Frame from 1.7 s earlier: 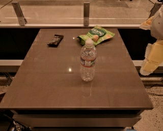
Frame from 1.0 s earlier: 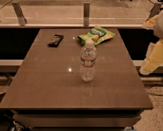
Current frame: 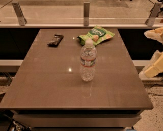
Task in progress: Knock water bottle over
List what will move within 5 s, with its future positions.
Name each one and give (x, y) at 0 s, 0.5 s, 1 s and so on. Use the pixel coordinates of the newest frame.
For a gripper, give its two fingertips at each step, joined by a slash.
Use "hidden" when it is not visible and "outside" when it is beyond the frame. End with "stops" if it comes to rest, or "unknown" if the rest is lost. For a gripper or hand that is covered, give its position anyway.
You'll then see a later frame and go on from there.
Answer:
robot gripper with yellow fingers: (145, 34)/(141, 76) (138, 38)/(134, 79) (130, 39)/(127, 79) (121, 39)/(119, 77) (112, 40)/(110, 76) (103, 41)/(103, 77) (94, 42)/(95, 79) (90, 43)/(91, 77) (87, 49)/(84, 69) (87, 50)/(83, 66) (86, 49)/(83, 64)

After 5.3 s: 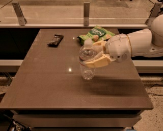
clear plastic water bottle: (88, 60) (92, 54) (96, 52) (100, 52) (103, 56) (103, 60) (103, 63) (100, 64) (97, 65) (95, 66) (94, 67)
robot gripper with yellow fingers: (86, 48)/(83, 64) (89, 42)/(86, 58) (92, 40)/(90, 56) (95, 42)/(93, 57) (98, 45)/(97, 61) (97, 48)/(96, 64) (96, 52)/(96, 68) (93, 53)/(94, 69) (91, 54)/(91, 69) (89, 56)/(89, 70) (88, 58)/(88, 72)

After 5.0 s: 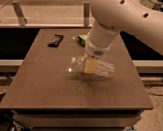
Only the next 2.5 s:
clear plastic water bottle: (94, 67) (95, 67) (96, 69) stops
robot gripper with yellow fingers: (88, 58)/(88, 72) (89, 60)/(89, 74) (90, 63)/(90, 77) (89, 63)/(89, 78) (89, 63)/(89, 79) (89, 62)/(89, 79)

